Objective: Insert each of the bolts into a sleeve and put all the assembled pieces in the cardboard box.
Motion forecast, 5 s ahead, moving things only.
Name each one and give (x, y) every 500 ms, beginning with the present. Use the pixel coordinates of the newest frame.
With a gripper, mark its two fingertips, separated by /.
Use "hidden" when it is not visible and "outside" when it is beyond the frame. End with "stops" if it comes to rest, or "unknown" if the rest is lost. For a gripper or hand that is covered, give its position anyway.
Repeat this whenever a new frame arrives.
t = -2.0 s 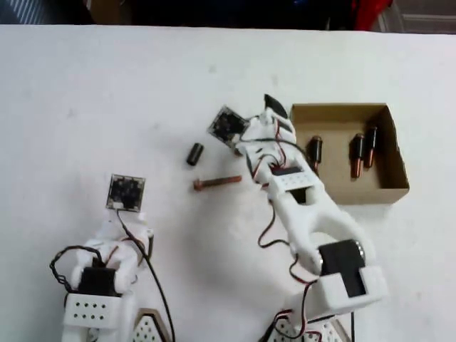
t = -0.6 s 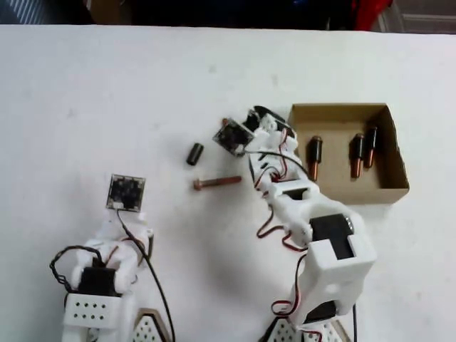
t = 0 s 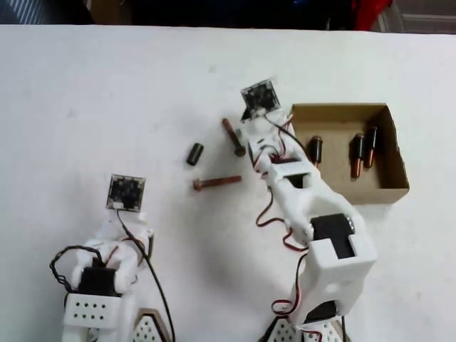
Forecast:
right gripper: (247, 113)/(255, 108) (251, 120)/(261, 115) (252, 121)/(264, 116) (252, 122)/(267, 117) (247, 126)/(265, 118) (251, 130)/(267, 122) (258, 136)/(274, 127) (262, 139)/(279, 132) (261, 138)/(280, 136) (261, 138)/(281, 139) (261, 140)/(280, 143)

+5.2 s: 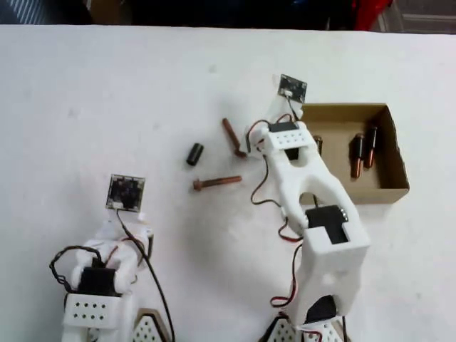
right gripper: (261, 140)/(280, 145) (265, 142)/(281, 144) (269, 143)/(281, 143) (273, 147)/(286, 145) (274, 165)/(287, 162) (256, 203)/(267, 195) (251, 219)/(262, 211) (247, 226)/(256, 218) (245, 225)/(255, 216) (244, 220)/(254, 212) (242, 218)/(251, 209)

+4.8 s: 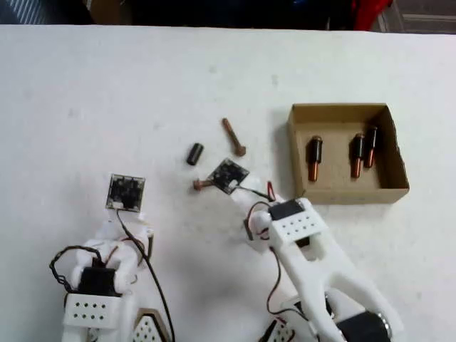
black sleeve: hidden hidden hidden hidden hidden (265, 183) (263, 186) (263, 187) (262, 183) (267, 180) (277, 177)
left gripper: (128, 229)/(134, 230) (128, 229)/(134, 230) (128, 229)/(134, 230) (128, 229)/(134, 230) (128, 229)/(134, 229) (128, 228)/(133, 229) (129, 228)/(135, 229) (122, 225)/(127, 226) (120, 208)/(127, 209) (140, 191)/(145, 199) (168, 180)/(172, 197)
right gripper: (242, 219)/(252, 210) (242, 216)/(251, 208) (242, 214)/(251, 205) (244, 203)/(253, 194) (248, 196)/(259, 188) (254, 188)/(268, 182) (254, 187)/(270, 182) (253, 187)/(270, 181) (252, 182)/(270, 177) (257, 177)/(275, 173) (267, 173)/(285, 171)

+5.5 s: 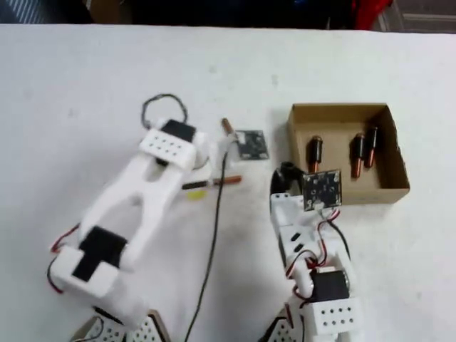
copper bolt: (217, 182) (216, 182) (214, 178) (211, 172) (204, 179) (186, 191) (169, 203) (162, 207) (157, 208) (157, 202) (157, 197)
left gripper: (197, 170)/(198, 195) (200, 169)/(201, 190) (202, 168)/(203, 183) (201, 169)/(202, 177) (193, 175)/(194, 184) (174, 188)/(175, 196) (155, 201)/(157, 209) (147, 203)/(148, 212) (142, 204)/(142, 213) (142, 192)/(143, 201) (140, 180)/(143, 188)

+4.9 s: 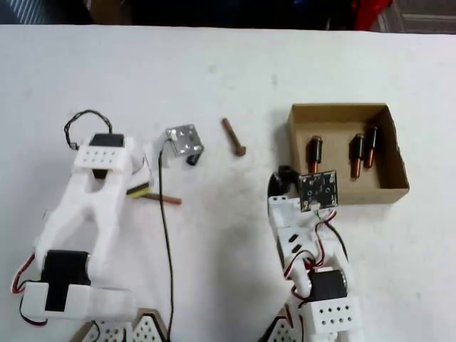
left gripper: (142, 183)/(145, 192) (133, 170)/(138, 175) (127, 176)/(134, 180) (121, 182)/(129, 184) (117, 188)/(130, 187) (122, 190)/(154, 184) (131, 196)/(181, 177) (139, 203)/(193, 165) (139, 201)/(175, 163) (140, 200)/(161, 177) (142, 197)/(150, 188)

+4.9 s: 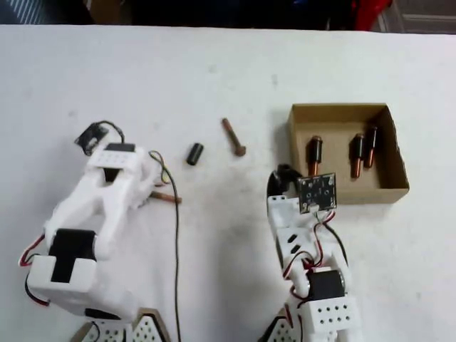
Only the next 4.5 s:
black sleeve: (284, 176) (284, 176) (284, 176) (284, 176) (272, 179) (252, 176) (248, 169) (240, 168) (231, 169) (223, 170)
copper bolt: (158, 196) (153, 196) (146, 199) (140, 204) (140, 207) (146, 190) hidden hidden hidden (201, 125)
left gripper: (142, 199)/(150, 188) (141, 192)/(150, 186) (139, 189)/(149, 187) (137, 191)/(146, 191) (138, 193)/(147, 195) (143, 176)/(153, 178) (149, 141)/(158, 143) (164, 128)/(176, 132) (183, 121)/(197, 127) (197, 115)/(214, 124)
right gripper: (274, 172)/(292, 170) (274, 172)/(292, 170) (274, 172)/(292, 170) (274, 172)/(292, 170) (261, 175)/(278, 172) (241, 173)/(258, 167) (237, 166)/(255, 160) (230, 166)/(247, 158) (220, 168)/(236, 158) (213, 170)/(228, 158)

